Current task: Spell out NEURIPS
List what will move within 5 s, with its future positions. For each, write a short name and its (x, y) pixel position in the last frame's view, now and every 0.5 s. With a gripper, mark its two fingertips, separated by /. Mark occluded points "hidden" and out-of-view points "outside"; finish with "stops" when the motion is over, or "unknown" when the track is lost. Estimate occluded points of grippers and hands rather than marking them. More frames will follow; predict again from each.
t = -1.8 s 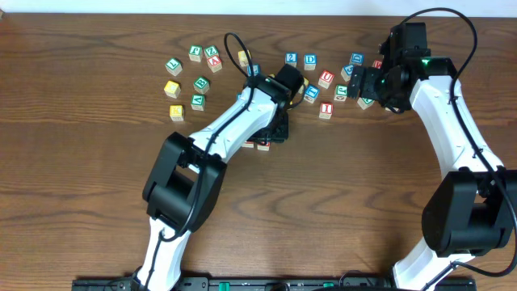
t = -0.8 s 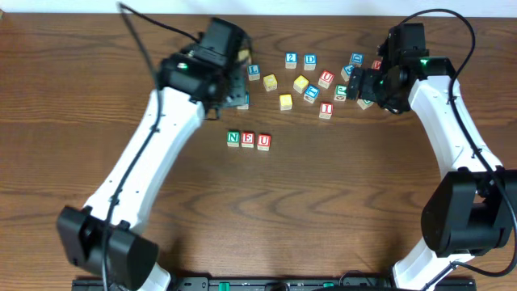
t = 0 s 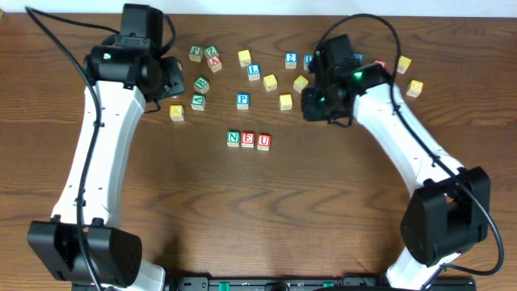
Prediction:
robot's left gripper: (152, 87)/(170, 83) (151, 95)/(169, 91) (151, 95)/(169, 91) (151, 95)/(169, 91) (151, 95)/(169, 91) (151, 95)/(169, 91) (151, 95)/(169, 91) (151, 95)/(169, 91) (151, 95)/(169, 91) (146, 92)/(164, 88) (122, 94)/(140, 88)
robot's right gripper: (305, 111)/(310, 111) (289, 132)/(289, 132) (286, 144)/(286, 144) (276, 148)/(276, 148) (275, 149)/(275, 149) (271, 148)/(271, 148) (266, 146)/(266, 146) (262, 145)/(262, 145) (265, 143)/(265, 143) (265, 132)/(265, 132) (251, 150)/(251, 150)

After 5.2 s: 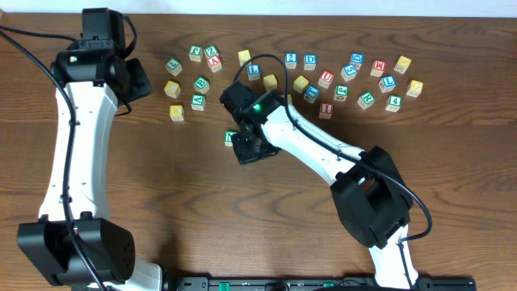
robot's right gripper: (251, 156)/(251, 156) (252, 158)/(252, 158) (252, 154)/(252, 154) (252, 155)/(252, 155) (251, 153)/(251, 153) (251, 153)/(251, 153) (251, 153)/(251, 153) (262, 98)/(265, 97) (300, 83)/(315, 84) (297, 86)/(328, 84) (293, 87)/(333, 83)

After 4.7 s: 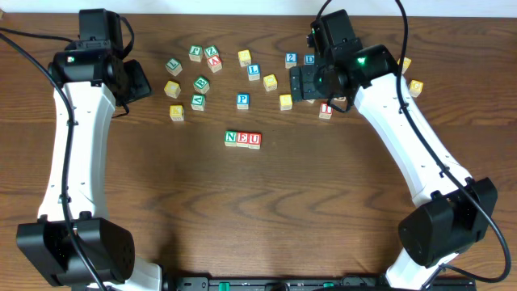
robot's left gripper: (111, 97)/(138, 88) (113, 98)/(143, 88) (115, 99)/(145, 89) (117, 100)/(147, 90) stops
robot's right gripper: (294, 86)/(332, 83) (293, 88)/(333, 84) (293, 87)/(333, 84) (293, 86)/(332, 82) (292, 85)/(332, 81) (294, 80)/(327, 78) (282, 122)/(286, 122) (269, 135)/(272, 134) (263, 136)/(266, 135) (262, 135)/(265, 134) (257, 137)/(261, 136)

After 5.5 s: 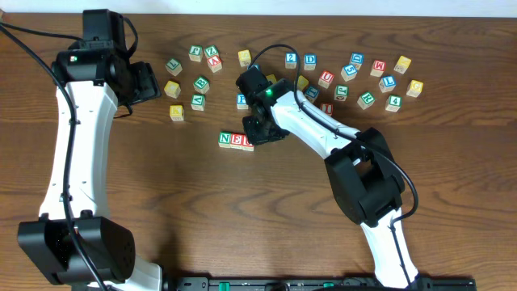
green N letter block: (225, 140) (224, 140) (222, 141) (222, 141) (222, 141) (224, 141) (228, 142) (232, 144) stops
red E letter block: (237, 141) (236, 141) (234, 141) (234, 141) (234, 141) (236, 142) (240, 143) (244, 144) stops
red U letter block: (249, 142) (248, 142) (246, 142) (246, 142) (246, 142) (249, 143) (252, 144) (256, 145) stops
robot's left gripper: (119, 98)/(150, 89) (125, 99)/(155, 91) (154, 115)/(181, 111) (189, 123)/(192, 123) (206, 133)/(209, 133) (218, 137)/(221, 137) (219, 141)/(221, 142) (222, 144)/(225, 145) (222, 146)/(225, 146) (222, 146)/(225, 147) (227, 148)/(230, 148)
robot's right gripper: (258, 139)/(262, 138) (256, 136)/(260, 136) (259, 139)/(269, 137) (274, 138)/(275, 138) stops

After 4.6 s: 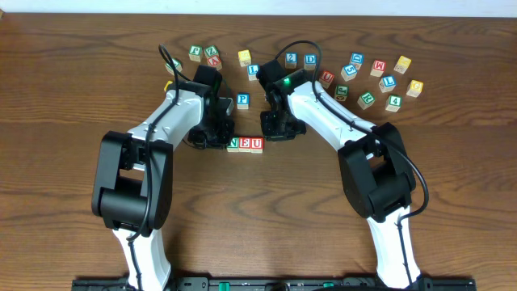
robot's left gripper: (223, 146)/(225, 147) (227, 148)/(230, 148) (217, 140)/(221, 141) (168, 104)/(185, 104) (159, 117)/(177, 117) (157, 118)/(179, 117) (157, 122)/(180, 121) (156, 122)/(181, 121) (154, 111)/(185, 110) (150, 103)/(189, 101) (150, 99)/(189, 97)
robot's right gripper: (275, 139)/(278, 139) (275, 139)/(278, 139) (283, 128)/(286, 128) (298, 106)/(308, 106) (308, 90)/(331, 90) (302, 90)/(337, 89) (300, 88)/(337, 87) (299, 84)/(337, 83) (296, 80)/(337, 76) (296, 76)/(336, 72) (295, 74)/(336, 70)

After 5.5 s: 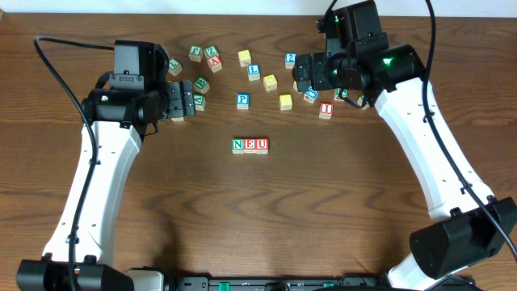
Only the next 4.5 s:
robot's right gripper: (295, 72)/(335, 68) (295, 74)/(335, 69) (295, 74)/(335, 69) (296, 75)/(335, 71) (316, 70)/(355, 70) (346, 72)/(386, 76) (357, 80)/(393, 88) (362, 81)/(386, 95) (361, 86)/(381, 99) (359, 91)/(378, 103)

